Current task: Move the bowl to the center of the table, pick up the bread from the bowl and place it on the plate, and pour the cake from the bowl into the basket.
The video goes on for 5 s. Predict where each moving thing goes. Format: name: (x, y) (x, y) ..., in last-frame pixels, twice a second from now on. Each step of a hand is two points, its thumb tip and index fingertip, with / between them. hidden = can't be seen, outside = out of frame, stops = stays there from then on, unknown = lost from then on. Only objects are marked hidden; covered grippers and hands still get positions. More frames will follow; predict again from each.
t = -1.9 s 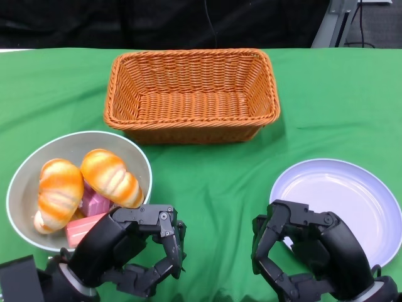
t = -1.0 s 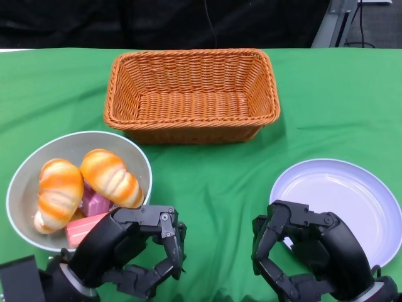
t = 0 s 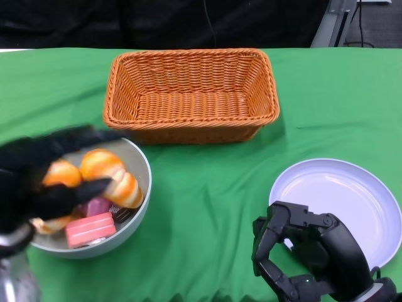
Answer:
grey-green bowl: (79, 194) (79, 194) (79, 194) (79, 194) (87, 193) (94, 192) (106, 192) (131, 192) (157, 200) (176, 208) (186, 210)
ring-shaped bread: (112, 179) (112, 179) (112, 179) (112, 179) (118, 177) (125, 176) (136, 175) (158, 174) (182, 180) (202, 189) (211, 192)
striped croissant: (59, 196) (59, 196) (59, 196) (59, 196) (66, 195) (74, 195) (85, 195) (110, 198) (136, 206) (154, 213) (161, 214)
pink cake slice: (90, 231) (90, 231) (90, 231) (90, 231) (98, 230) (106, 229) (119, 228) (145, 227) (171, 236) (187, 245) (194, 248)
purple cake slice: (95, 201) (95, 201) (95, 201) (95, 201) (102, 200) (109, 199) (121, 197) (144, 197) (169, 205) (187, 214) (195, 216)
chocolate cake slice: (117, 208) (117, 208) (117, 208) (117, 208) (124, 206) (131, 205) (142, 203) (164, 202) (188, 209) (206, 217) (213, 221)
left robot hand: (111, 181)/(133, 134) (32, 132)/(16, 52) (6, 124)/(0, 69) (6, 142)/(0, 104) (26, 145)/(11, 110) (45, 148)/(21, 116) (64, 153)/(35, 120) (89, 161)/(62, 125) (113, 174)/(94, 136) (130, 180)/(115, 142) (132, 178)/(115, 136)

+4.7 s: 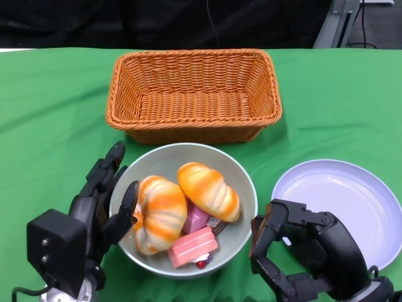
grey-green bowl: (183, 210) (187, 211) (189, 211) (189, 211) (189, 211) (189, 211) (189, 211) (189, 211) (191, 210) (195, 212) (189, 220)
striped croissant: (160, 215) (162, 213) (163, 213) (163, 213) (163, 213) (163, 213) (163, 213) (163, 213) (165, 215) (168, 220) (162, 227)
pink cake slice: (193, 248) (195, 248) (196, 249) (196, 249) (196, 249) (196, 249) (196, 249) (196, 249) (199, 249) (208, 244) (200, 256)
purple cake slice: (193, 216) (196, 216) (198, 216) (198, 216) (198, 216) (198, 216) (198, 216) (198, 216) (200, 216) (203, 218) (198, 225)
left robot hand: (136, 181)/(121, 142) (129, 176)/(111, 132) (115, 164)/(97, 117) (98, 149)/(87, 109) (97, 145)/(98, 128) (100, 145)/(107, 138) (105, 147)/(111, 141) (111, 149)/(117, 143) (113, 150)/(119, 145) (116, 152)/(124, 147) (117, 154)/(124, 148)
right robot hand: (254, 257)/(254, 272) (253, 256)/(254, 271) (254, 256)/(254, 271) (250, 253)/(247, 256) (236, 246)/(222, 214) (217, 244)/(203, 178) (210, 220)/(202, 154) (209, 213)/(201, 152) (207, 223)/(196, 160) (201, 214)/(189, 152) (200, 205)/(185, 160)

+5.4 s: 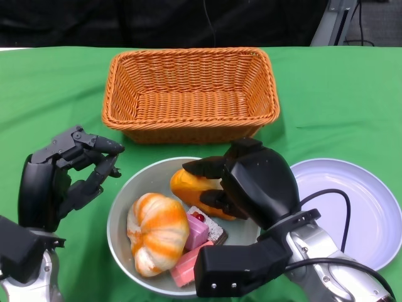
grey-green bowl: (184, 227) (186, 227) (189, 226) (194, 221) (197, 218) stops
ring-shaped bread: (205, 193) (205, 193) (206, 186) (206, 179) (205, 184) (211, 184) stops
striped croissant: (158, 233) (159, 234) (163, 234) (165, 233) (172, 235) stops
pink cake slice: (193, 265) (196, 264) (203, 261) (210, 256) (214, 252) stops
purple cake slice: (193, 231) (194, 231) (198, 229) (200, 226) (203, 223) stops
chocolate cake slice: (207, 226) (208, 226) (210, 224) (211, 219) stops
left robot hand: (117, 155)/(124, 149) (117, 155)/(125, 150) (118, 156)/(126, 151) (119, 157)/(126, 152) (119, 160)/(126, 155) (119, 162)/(126, 155) (120, 162)/(128, 156) (121, 163)/(128, 157) (123, 164)/(130, 159) stops
right robot hand: (200, 198)/(182, 166) (200, 197)/(183, 166) (203, 192)/(186, 164) (208, 178)/(193, 155) (212, 159)/(201, 140) (212, 155)/(199, 137) (198, 164)/(183, 130) (198, 190)/(183, 138) (204, 201)/(186, 144) (212, 204)/(193, 149) (217, 208)/(198, 156)

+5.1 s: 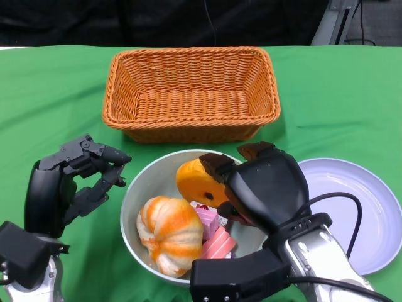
left robot hand: (124, 165)/(132, 159) (125, 165)/(133, 160) (126, 166)/(134, 160) (127, 167)/(136, 162) (128, 168)/(137, 163) (129, 169)/(138, 165) stops
right robot hand: (217, 209)/(199, 158) (219, 209)/(200, 157) (217, 206)/(198, 154) (213, 202)/(194, 158) (210, 198)/(190, 162) (207, 194)/(186, 165) (204, 190)/(185, 167) (201, 186)/(184, 167) (204, 188)/(187, 164) (210, 195)/(188, 153) (209, 201)/(188, 153)

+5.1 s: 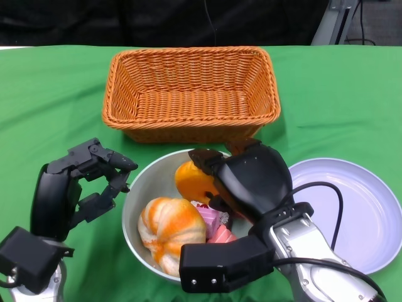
grey-green bowl: (198, 217) (198, 217) (197, 217) (196, 217) (195, 217) (195, 216) (198, 209) (200, 201) (202, 198) stops
ring-shaped bread: (209, 184) (208, 183) (207, 183) (206, 184) (205, 184) (206, 184) (209, 177) (213, 170) (215, 167) stops
striped croissant: (172, 236) (172, 235) (171, 235) (170, 235) (170, 236) (170, 235) (172, 226) (174, 218) (175, 215) stops
pink cake slice: (217, 247) (217, 247) (217, 247) (215, 247) (215, 248) (215, 247) (217, 239) (219, 232) stops
purple cake slice: (205, 221) (205, 221) (204, 221) (203, 222) (202, 222) (202, 221) (205, 214) (207, 206) (208, 204) stops
chocolate cake slice: (212, 216) (212, 216) (211, 215) (210, 216) (209, 216) (209, 215) (212, 208) (214, 201) (215, 198) stops
right robot hand: (209, 203)/(188, 153) (206, 201)/(186, 151) (205, 197)/(185, 152) (204, 194)/(183, 154) (203, 193)/(184, 155) (204, 190)/(185, 154) (207, 183)/(191, 146) (212, 175)/(197, 138) (214, 172)/(199, 136) stops

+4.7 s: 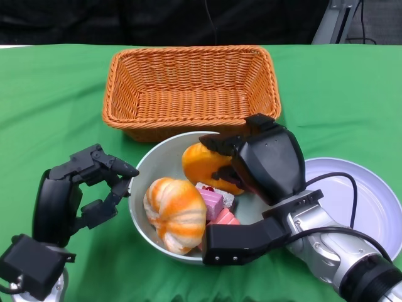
ring-shaped bread: (215, 168) (216, 167) (216, 167) (215, 164) (212, 160) (202, 152) (197, 147) (214, 154) (242, 159) (277, 167) (316, 186)
left robot hand: (129, 178)/(139, 174) (130, 179)/(139, 174) (132, 179)/(141, 175) (132, 180)/(142, 176) (133, 181)/(142, 177) (133, 182)/(141, 177) (133, 182)/(141, 178) (131, 183)/(139, 179) (129, 183)/(138, 179) (127, 183)/(136, 179) (123, 182)/(132, 178)
right robot hand: (214, 174)/(199, 138) (216, 174)/(201, 138) (215, 174)/(199, 139) (215, 172)/(197, 139) (212, 172)/(193, 140) (205, 165)/(186, 132) (200, 162)/(183, 125) (221, 158)/(210, 118) (248, 159)/(242, 117) (286, 164)/(284, 122) (327, 181)/(327, 141)

